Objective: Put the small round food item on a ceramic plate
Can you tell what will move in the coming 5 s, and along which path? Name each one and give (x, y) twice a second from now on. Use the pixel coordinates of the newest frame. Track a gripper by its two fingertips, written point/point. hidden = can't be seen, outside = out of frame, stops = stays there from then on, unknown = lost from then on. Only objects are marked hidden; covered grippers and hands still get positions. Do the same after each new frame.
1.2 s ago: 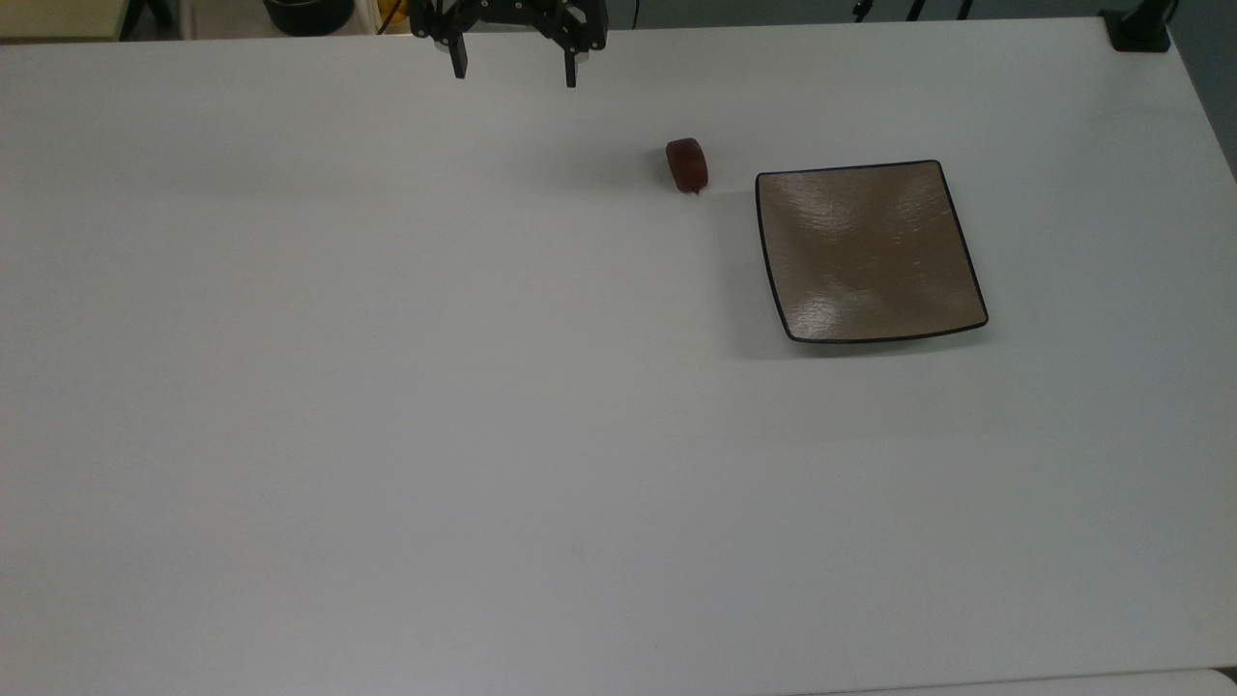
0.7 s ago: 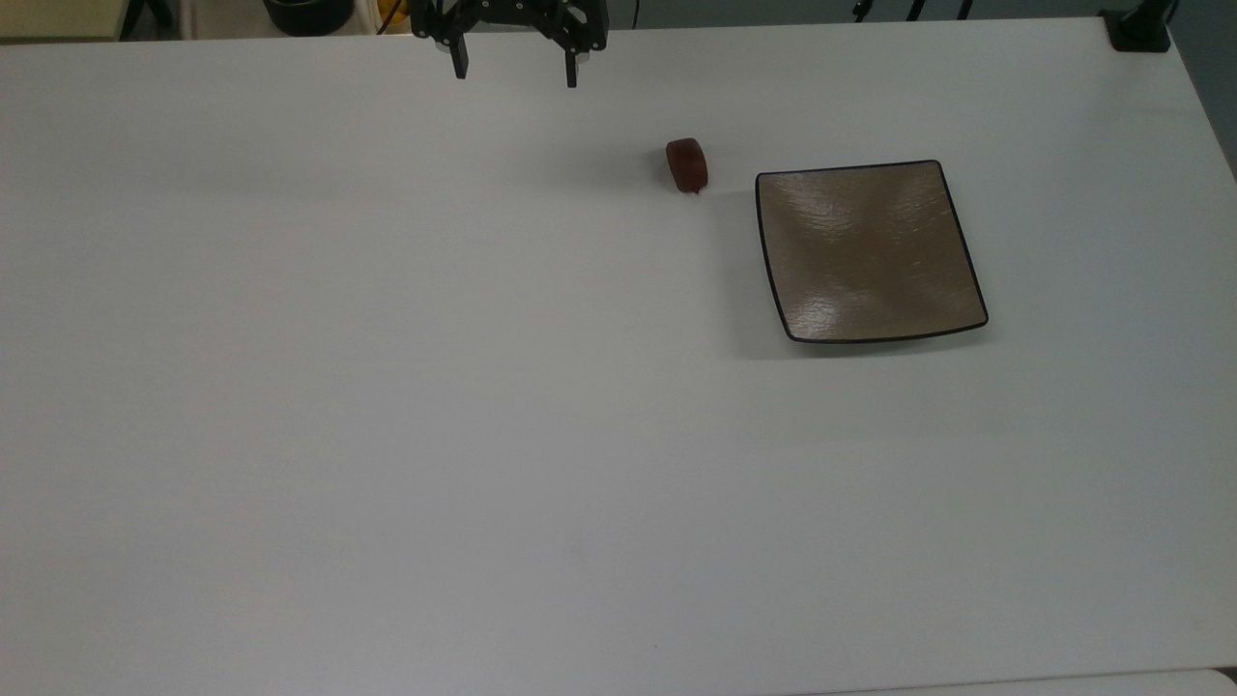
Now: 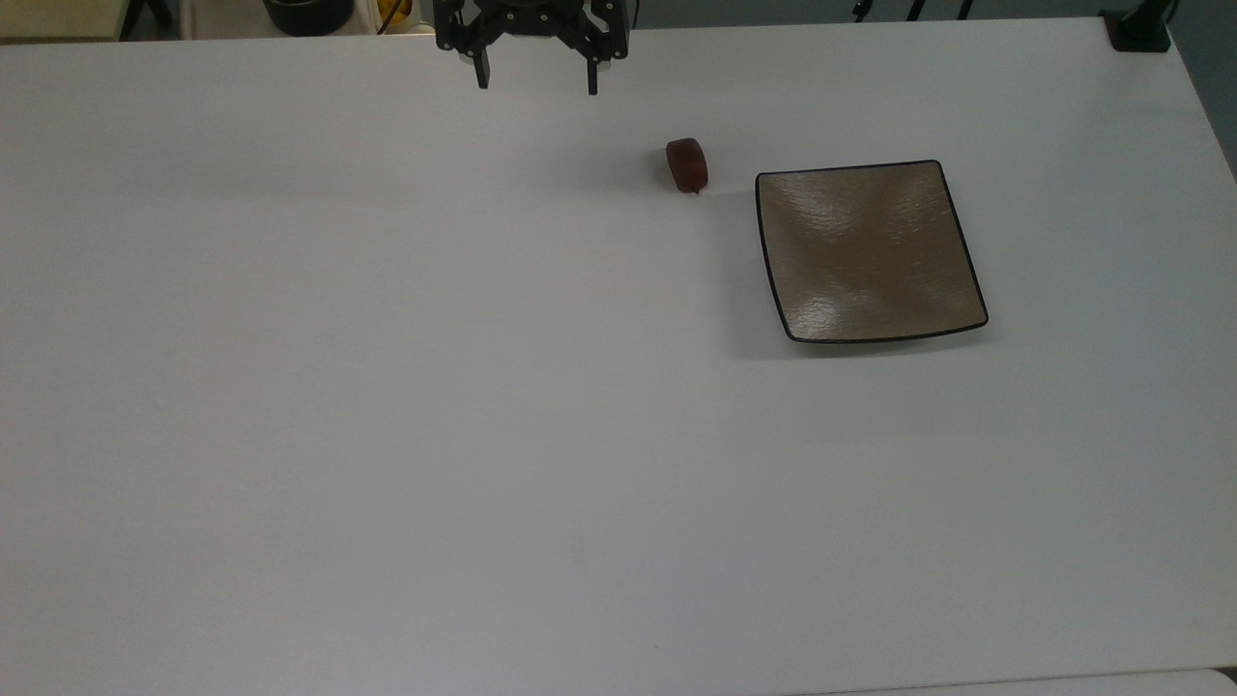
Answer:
small reddish-brown sausage: (686, 164) (686, 164) (686, 164) (686, 164) (689, 164) (697, 150) (698, 95) (773, 141) (830, 207) (839, 236) (835, 249)
gripper: (489, 79)/(588, 85) (578, 109)/(671, 105) (640, 136)/(722, 126) (662, 168)/(738, 155) (669, 168)/(731, 155) (691, 164)/(708, 161) (686, 93)/(697, 91) (760, 137)/(770, 135) (837, 219)/(849, 219) (821, 221)/(880, 224) (808, 216)/(894, 219)

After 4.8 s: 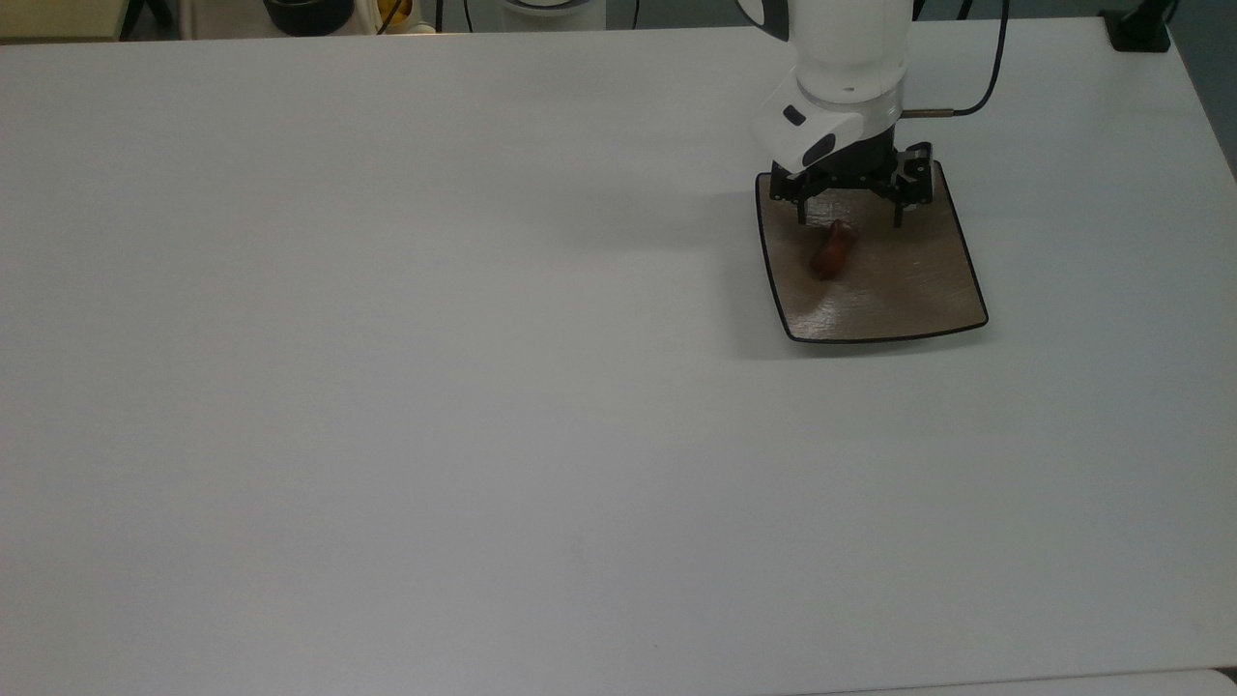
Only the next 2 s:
gripper: (810, 217)/(895, 220) (785, 200)/(869, 203) (684, 142)/(767, 140) (561, 102)/(653, 118) (488, 55)/(585, 67)

